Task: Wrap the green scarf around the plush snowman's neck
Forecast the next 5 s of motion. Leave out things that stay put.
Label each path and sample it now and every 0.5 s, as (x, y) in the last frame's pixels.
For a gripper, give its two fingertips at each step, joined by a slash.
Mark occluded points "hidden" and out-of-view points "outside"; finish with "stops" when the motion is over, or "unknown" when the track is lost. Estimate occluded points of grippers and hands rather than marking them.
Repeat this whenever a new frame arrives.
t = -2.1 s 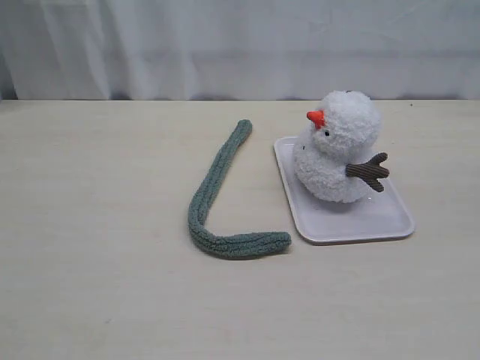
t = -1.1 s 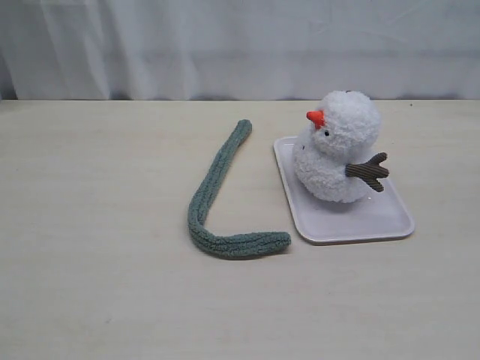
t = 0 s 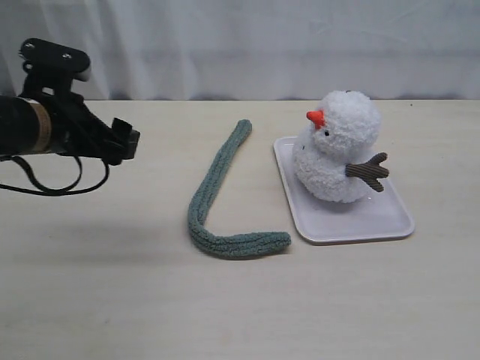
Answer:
green scarf: (221, 200) (221, 200) (221, 200) (221, 200) (221, 200) (222, 198) (232, 169) (267, 118) (283, 103) (310, 101) (324, 123)
robot's left gripper: (87, 118)/(138, 138) (72, 124)/(125, 140) (158, 179)/(201, 187) (191, 178)/(232, 190) (195, 188)/(233, 201) (219, 200)/(220, 201) (237, 118)/(238, 119) (322, 40)/(323, 41) (316, 47)/(321, 49) (353, 26)/(363, 31) (353, 69)/(361, 74)

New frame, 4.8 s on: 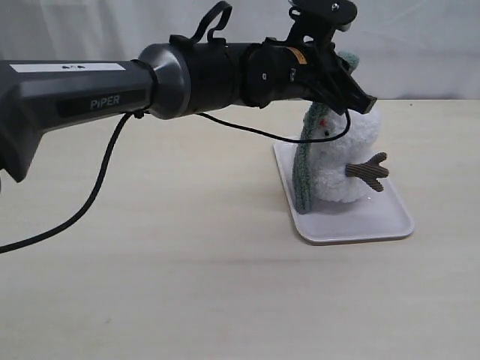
green scarf: (323, 121) (327, 126) (331, 130) stops
robot's left gripper: (349, 68)/(358, 73) (361, 78)/(369, 83) (365, 79)/(396, 112) (410, 97)/(433, 141) (386, 91)/(408, 137) (354, 94)/(354, 94) (295, 32)/(295, 32) outside outside outside outside

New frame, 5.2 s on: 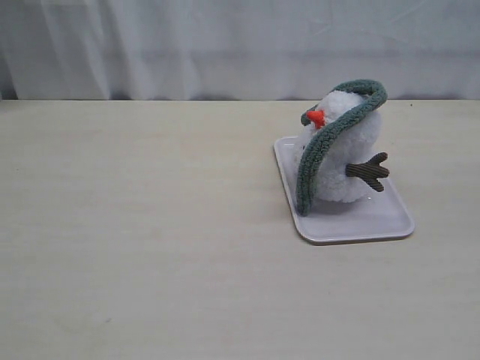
green scarf: (334, 132) (334, 132) (334, 132) (334, 132) (334, 132) (334, 132) (334, 132) (334, 132) (334, 132) (334, 134) (339, 123)
robot's right gripper: outside outside outside outside outside outside outside (478, 51)/outside (358, 90)/(410, 95) (362, 92)/(407, 103) (365, 113)/(379, 116)

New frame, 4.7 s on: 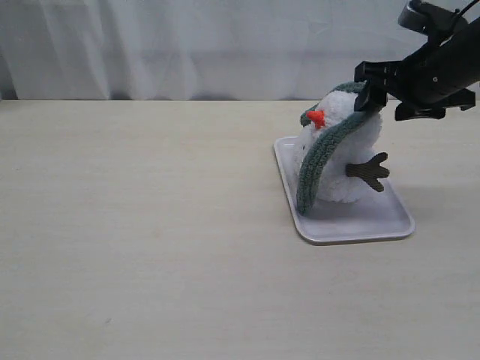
green scarf: (335, 134) (343, 115) (351, 96) (359, 81) (363, 81) (357, 104) (351, 128) (348, 142) stops
robot's right gripper: (355, 105)/(395, 116) (371, 111)/(374, 112) (392, 46)/(396, 46) (364, 25)/(366, 25) (378, 24)/(380, 23) (365, 74)/(368, 72) (384, 106)/(386, 105) (379, 128)/(381, 126) (372, 99)/(410, 87) (355, 119)/(378, 114) (363, 181)/(366, 150)

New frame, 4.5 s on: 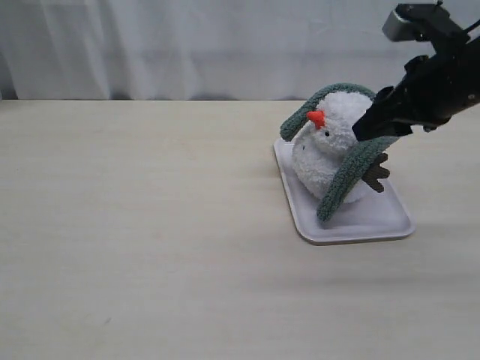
robot's right gripper: (354, 127)/(376, 121) (368, 183)/(370, 152) (369, 166)/(372, 136) (370, 166)/(371, 147) (366, 178)/(367, 144) (365, 168)/(365, 164) (350, 154)/(351, 150) (361, 125)/(373, 107) (422, 141)/(463, 138) (400, 109)/(432, 115) (388, 98)/(415, 83)

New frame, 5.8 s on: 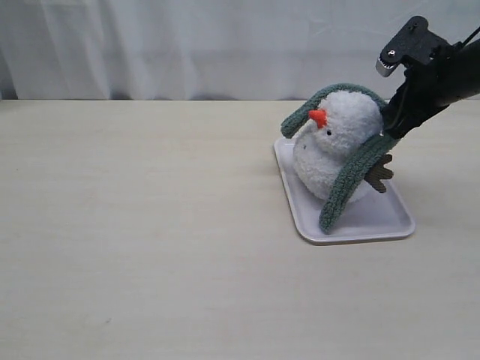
robot's right gripper: (383, 116)/(401, 96) (381, 107)/(388, 98) (362, 89)/(364, 87) (350, 65)/(353, 61) (329, 44)/(350, 27) (288, 123)/(292, 95) (278, 156)/(267, 122) (286, 169)/(275, 140) (291, 165)/(281, 139) (285, 158)/(284, 155) (262, 138)/(261, 135)

